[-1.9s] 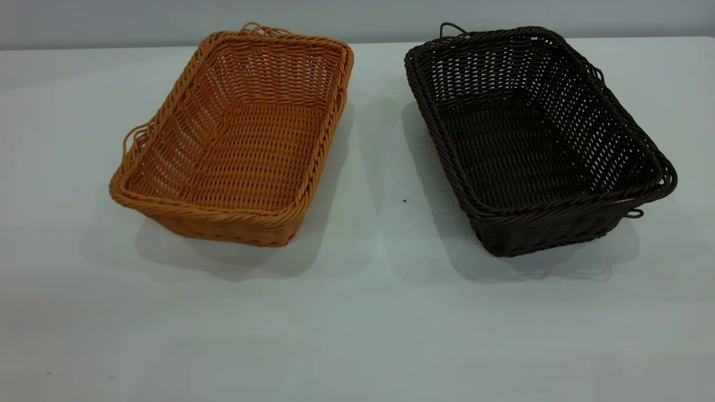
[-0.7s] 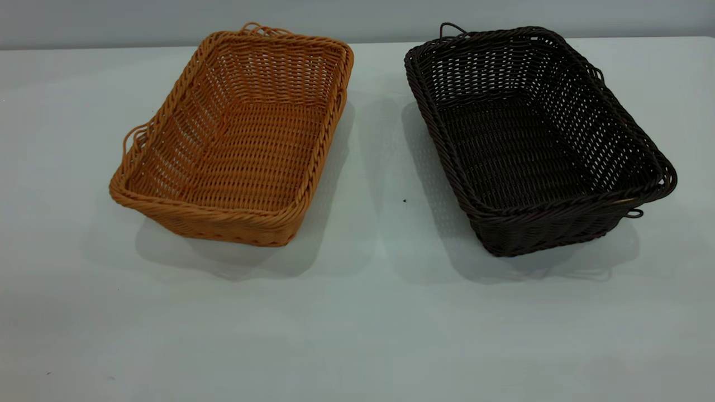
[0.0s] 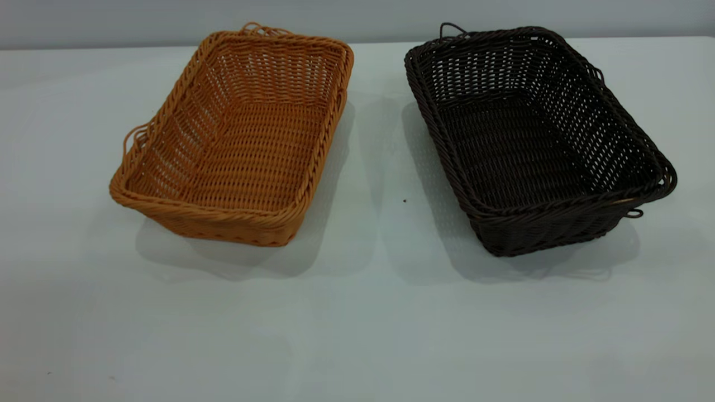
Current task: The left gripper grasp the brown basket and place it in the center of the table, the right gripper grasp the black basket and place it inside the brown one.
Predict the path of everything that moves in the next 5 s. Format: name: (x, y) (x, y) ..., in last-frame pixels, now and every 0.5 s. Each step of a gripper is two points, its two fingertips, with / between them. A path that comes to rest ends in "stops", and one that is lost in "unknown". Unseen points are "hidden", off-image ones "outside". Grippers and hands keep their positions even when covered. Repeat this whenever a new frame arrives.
brown wicker basket: (238, 137) (238, 137) (238, 137) (238, 137) (238, 137) (238, 137) (248, 145) (264, 156) (280, 168) (291, 171) (301, 172)
black wicker basket: (535, 138) (535, 138) (535, 138) (535, 138) (535, 138) (535, 138) (537, 109) (539, 64) (541, 18) (554, 8) (568, 4)
robot's left gripper: outside outside outside outside outside/(20, 22) (136, 90)/(178, 91) (173, 141)/(198, 143) (186, 137)/(192, 138) (256, 119)/(257, 124) (308, 124)/(307, 130) (321, 99)/(321, 126)
robot's right gripper: outside outside (516, 171)/(559, 230) (515, 204)/(543, 256) (542, 210)/(564, 259) (538, 210)/(560, 259) (543, 218)/(558, 250) (547, 190)/(550, 197) (583, 44)/(588, 51) (612, 27)/(617, 33) (618, 9)/(623, 17)

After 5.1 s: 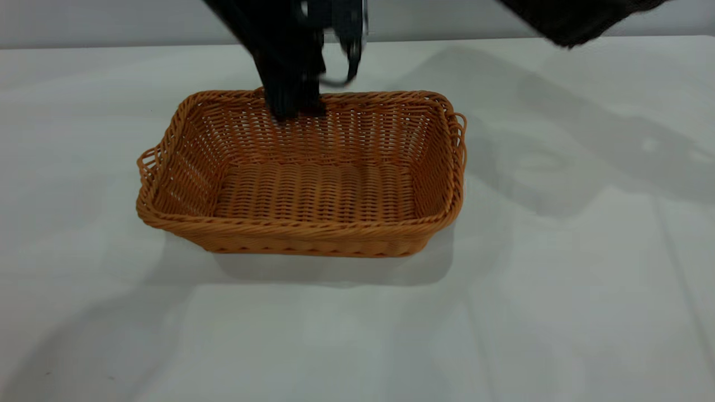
black wicker basket: (570, 3) (547, 5) (331, 82) (301, 130) (309, 144) stops
robot's left gripper: (322, 82)/(322, 113) outside outside stops
robot's right gripper: outside/(630, 6) outside/(598, 2) (429, 122)/(436, 125) (437, 152)/(445, 154) (434, 101)/(479, 104) outside outside stops

